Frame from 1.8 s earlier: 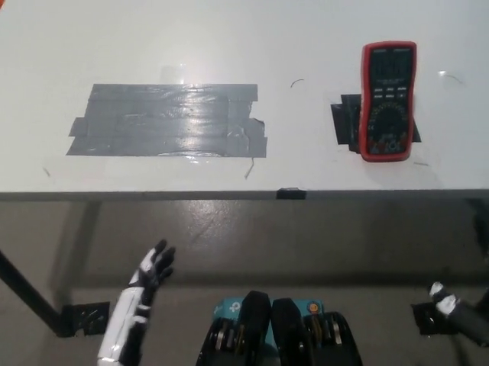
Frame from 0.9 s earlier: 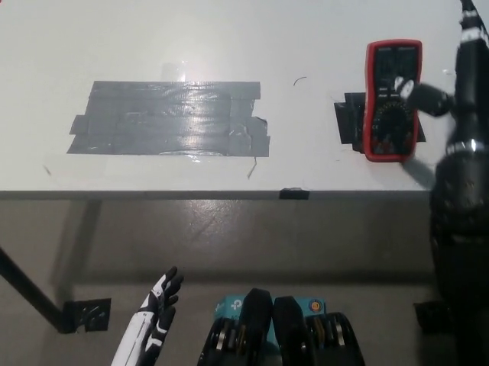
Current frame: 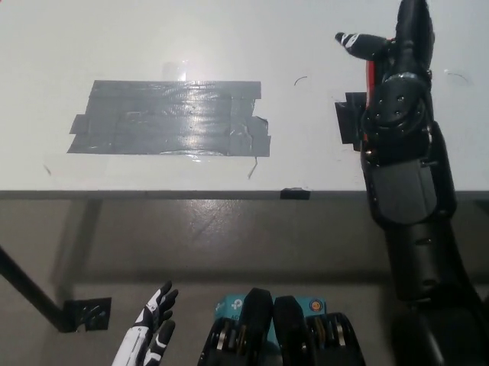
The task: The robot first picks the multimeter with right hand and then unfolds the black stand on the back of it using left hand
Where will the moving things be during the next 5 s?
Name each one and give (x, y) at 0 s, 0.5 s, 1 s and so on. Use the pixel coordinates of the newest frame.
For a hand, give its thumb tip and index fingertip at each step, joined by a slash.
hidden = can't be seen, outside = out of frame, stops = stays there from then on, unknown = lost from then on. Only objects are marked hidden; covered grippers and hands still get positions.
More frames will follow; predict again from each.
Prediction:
red multimeter: (388, 101) (388, 101) (388, 101) (388, 101) (392, 101) (392, 101) (390, 100) (390, 100) (388, 100) (383, 102) (376, 104)
left hand: (172, 320)/(170, 281) (170, 319)/(167, 281) (167, 318)/(164, 281) (164, 318)/(164, 281) (165, 316)/(162, 278) (164, 316)/(160, 278) (169, 312)/(162, 271) (167, 310)/(160, 268) (165, 310)/(158, 266) stops
right hand: (336, 36)/(405, 0) (357, 37)/(405, 0) (362, 42)/(422, 0) (358, 50)/(419, 0) (355, 79)/(407, 11) (358, 84)/(406, 12) (356, 77)/(406, 4) (355, 74)/(408, 2) (351, 79)/(407, 13) (348, 74)/(391, 29) (344, 61)/(375, 39)

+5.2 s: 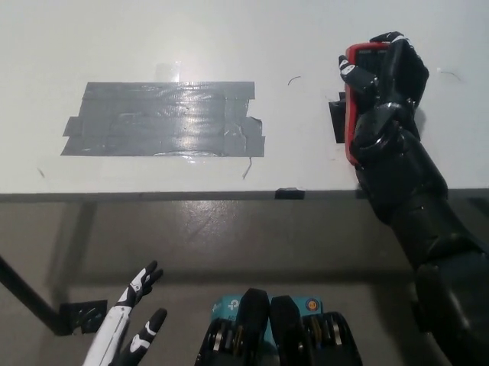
red multimeter: (373, 104) (370, 106) (346, 100) (339, 125) (323, 168) (321, 167) (342, 151) (356, 137) (342, 164) (341, 196) (341, 210)
left hand: (164, 309)/(156, 262) (164, 310)/(154, 262) (164, 314)/(152, 264) (169, 314)/(154, 260) (183, 282)/(164, 212) (199, 251)/(176, 165) (212, 248)/(184, 157) (224, 258)/(198, 148) (255, 293)/(238, 129) (256, 342)/(263, 115) (266, 344)/(260, 106)
right hand: (342, 56)/(371, 40) (354, 46)/(381, 40) (355, 38)/(383, 36) (375, 66)/(402, 80) (368, 117)/(362, 129) (369, 119)/(354, 124) (393, 95)/(368, 99) (415, 65)/(379, 67) (401, 73)/(342, 65) (396, 106)/(333, 94) (396, 122)/(337, 107)

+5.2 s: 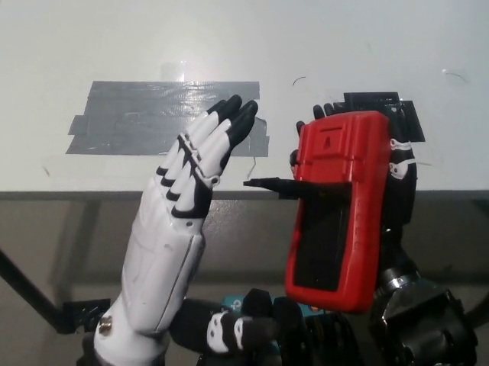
red multimeter: (338, 210) (337, 210) (343, 207) (347, 206) (347, 205) (354, 189) (365, 167) (372, 165) (376, 163) (372, 160) (372, 155)
left hand: (277, 329)/(255, 103) (284, 317)/(261, 112) (290, 321)/(267, 128) (291, 322)/(268, 132) (287, 330)/(266, 138) (281, 356)/(266, 151) (270, 362)/(265, 164) (238, 363)/(214, 148) (255, 364)/(208, 147) (334, 364)/(322, 177) (339, 364)/(327, 185)
right hand: (395, 119)/(337, 104) (394, 116)/(337, 103) (401, 113)/(340, 100) (409, 108)/(341, 94) (411, 107)/(339, 94) (423, 92)/(346, 78) (441, 73)/(359, 58) (449, 74)/(369, 60) (456, 71)/(375, 57) (453, 67)/(374, 55) (452, 61)/(372, 50)

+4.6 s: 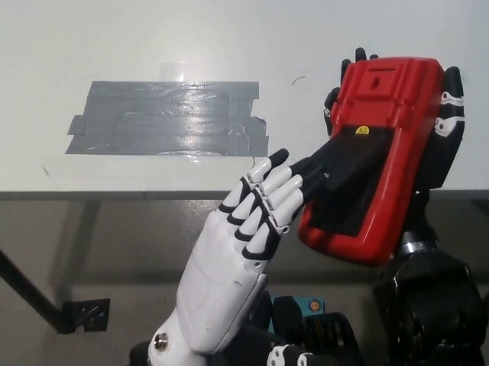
red multimeter: (372, 159) (372, 153) (374, 151) (405, 148) (429, 102) (423, 59) (396, 81) (374, 104) (367, 103) (355, 116) (347, 120)
left hand: (338, 364)/(325, 175) (340, 364)/(328, 187) (326, 364)/(322, 206) (257, 364)/(263, 229) (195, 364)/(198, 246) (167, 364)/(153, 253) (162, 364)/(130, 254) (166, 362)/(132, 254) (164, 361)/(131, 252) (159, 357)/(128, 244) (153, 339)/(123, 224)
right hand: (453, 67)/(374, 54) (451, 60)/(371, 49) (455, 57)/(373, 46) (477, 62)/(410, 49) (487, 32)/(440, 26) (475, 0)/(445, 0) (430, 16)/(427, 20) (380, 36)/(399, 42) (349, 47)/(387, 29) (329, 87)/(362, 44) (334, 82)/(350, 42)

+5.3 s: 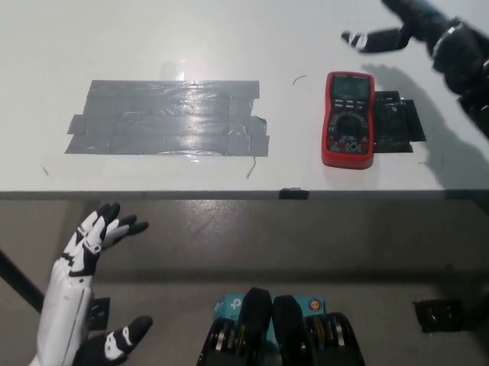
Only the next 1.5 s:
left hand: (150, 319)/(118, 204) (151, 299)/(124, 178) (147, 283)/(137, 174) (125, 288)/(125, 220)
right hand: (342, 35)/(359, 0) (344, 8)/(390, 0) (356, 203)/(380, 88) (335, 299)/(361, 220)

